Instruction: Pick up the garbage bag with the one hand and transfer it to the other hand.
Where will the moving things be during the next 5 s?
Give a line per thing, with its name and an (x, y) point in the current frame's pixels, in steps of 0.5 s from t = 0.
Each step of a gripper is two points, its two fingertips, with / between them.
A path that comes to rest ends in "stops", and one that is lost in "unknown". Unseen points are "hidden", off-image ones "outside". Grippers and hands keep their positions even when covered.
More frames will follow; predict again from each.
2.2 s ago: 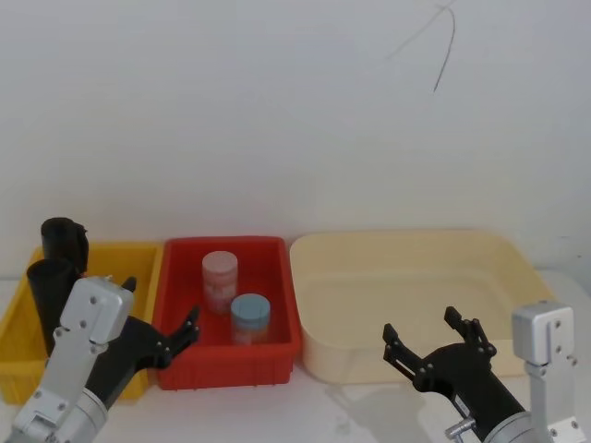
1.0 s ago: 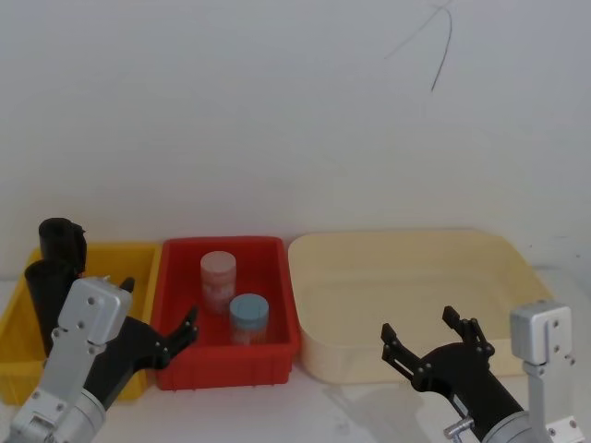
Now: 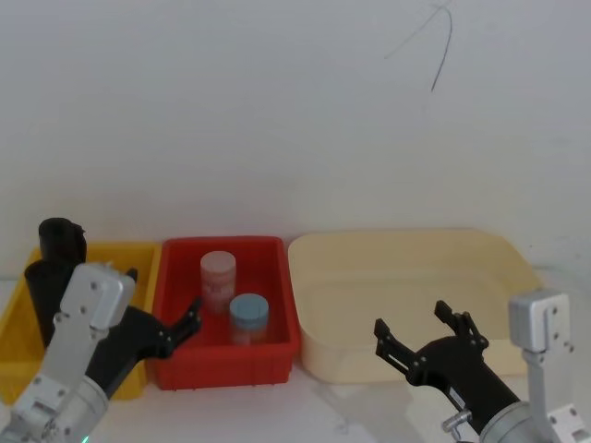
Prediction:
robot's left gripper: (151, 272)/(210, 303) (116, 243)/(183, 269) (14, 271)/(89, 292) outside/(49, 305) outside/(56, 300) (13, 273)/(77, 288) (25, 270)/(86, 284) (47, 268)/(105, 282) (59, 264)/(115, 279) stops
robot's right gripper: (383, 320)/(442, 302) (342, 289)/(399, 269) (278, 274)/(337, 252) (232, 275)/(291, 252) (219, 276)/(277, 252) (223, 281)/(278, 257) (224, 283)/(278, 258) (229, 290)/(281, 264) (224, 297)/(275, 271) (209, 304)/(259, 277) (209, 298)/(259, 271)

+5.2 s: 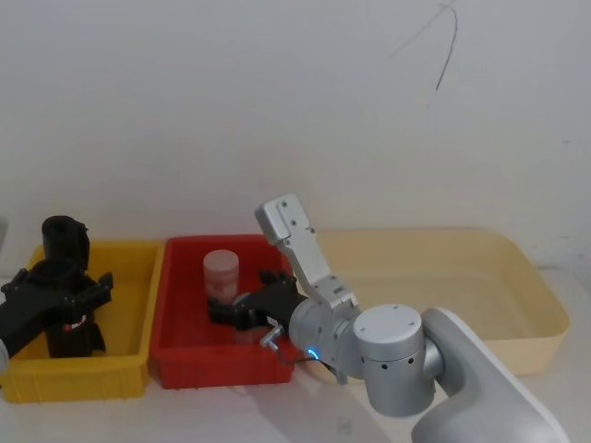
black garbage bag roll: (61, 308) (61, 308) (61, 308) (61, 308) (63, 308) (67, 308) (68, 308) (68, 308) (68, 303) (67, 297) (74, 268)
toothpick jar with blue lid: (250, 321) (250, 321) (250, 321) (251, 320) (251, 319) (251, 319) (251, 319) (251, 319) (250, 313) (249, 307) (258, 280)
robot's left gripper: (64, 263)/(119, 278) (64, 262)/(119, 277) (64, 262)/(119, 277) (64, 262)/(119, 277) (66, 263)/(117, 276) (77, 265)/(107, 273) (80, 266)/(103, 273) (81, 267)/(102, 273) (81, 267)/(102, 273) (80, 262)/(102, 269) (92, 211)/(114, 220)
robot's right gripper: (212, 298)/(261, 271) (221, 307)/(268, 280) (225, 313)/(271, 286) (230, 310)/(265, 290) (232, 309)/(263, 291) (231, 309)/(262, 292) (231, 309)/(262, 292) (231, 309)/(262, 292) (231, 309)/(262, 292) (229, 306)/(260, 288) (236, 256)/(268, 240)

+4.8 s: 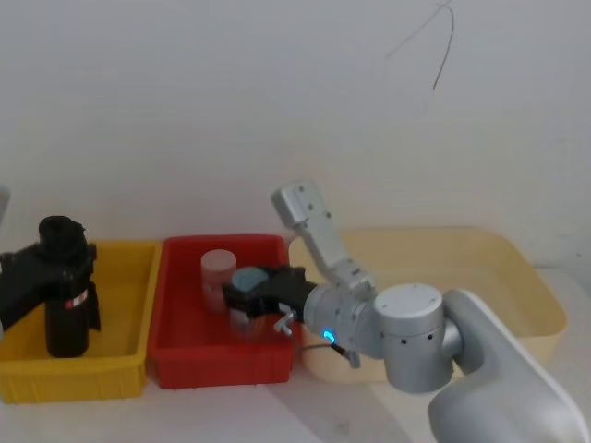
black garbage bag roll: (66, 293) (93, 229) (141, 183) (193, 169) (245, 161) (287, 155) (291, 156) stops
toothpick jar with blue lid: (248, 303) (281, 241) (344, 206) (379, 207) (406, 216) (422, 231) (396, 275) (388, 282) stops
robot's left gripper: (84, 237)/(106, 245) (113, 172)/(135, 183) (164, 128)/(184, 141) (229, 115)/(246, 128) (290, 108)/(304, 120) (309, 107)/(322, 119) (314, 107)/(327, 119) stops
robot's right gripper: (230, 282)/(261, 265) (259, 218)/(292, 205) (326, 180)/(361, 169) (398, 189)/(433, 180) (420, 195)/(457, 188) (414, 200)/(450, 193) (404, 205)/(454, 195) (394, 207)/(448, 196) (359, 210)/(411, 194) (297, 209)/(346, 189) (267, 190)/(319, 169)

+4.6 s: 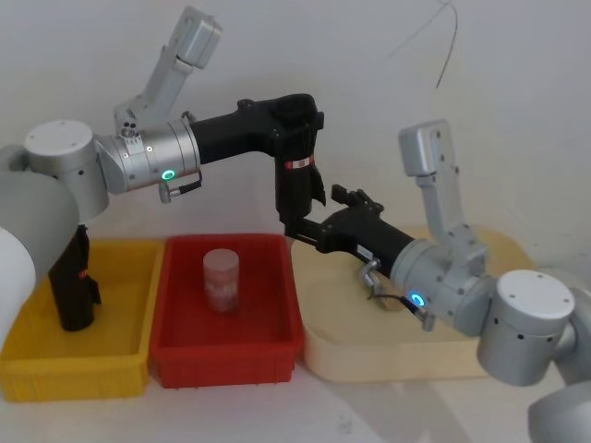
black garbage bag roll: (295, 156) (295, 156) (295, 156) (295, 156) (295, 156) (294, 156) (291, 156) (291, 156) (291, 157) (306, 152) (372, 153)
robot's left gripper: (316, 107)/(328, 120) (315, 108)/(328, 120) (316, 108)/(328, 120) (315, 108)/(328, 120) (316, 108)/(328, 120) (316, 108)/(328, 120) (315, 108)/(328, 120) (315, 108)/(328, 120) (314, 106)/(331, 121) (307, 99)/(338, 129) (306, 99)/(338, 130)
robot's right gripper: (285, 207)/(335, 186) (269, 184)/(322, 164) (277, 166)/(333, 148) (277, 164)/(332, 145) (270, 156)/(325, 136) (263, 161)/(316, 142) (271, 158)/(303, 147) (272, 159)/(301, 148) (272, 159)/(301, 149) (284, 154)/(312, 144) (352, 148)/(381, 138)

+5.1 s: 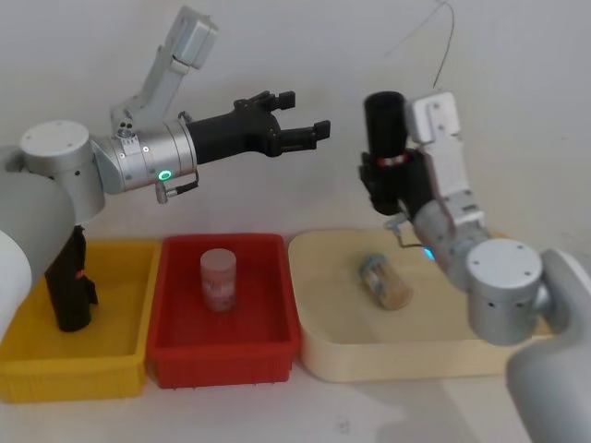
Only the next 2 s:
black garbage bag roll: (388, 153) (432, 196) (459, 281) (466, 320) (464, 322)
robot's right gripper: (372, 153)/(402, 143) (416, 197)/(445, 185) (413, 222)/(464, 198) (414, 229)/(468, 203) (415, 230)/(469, 205)

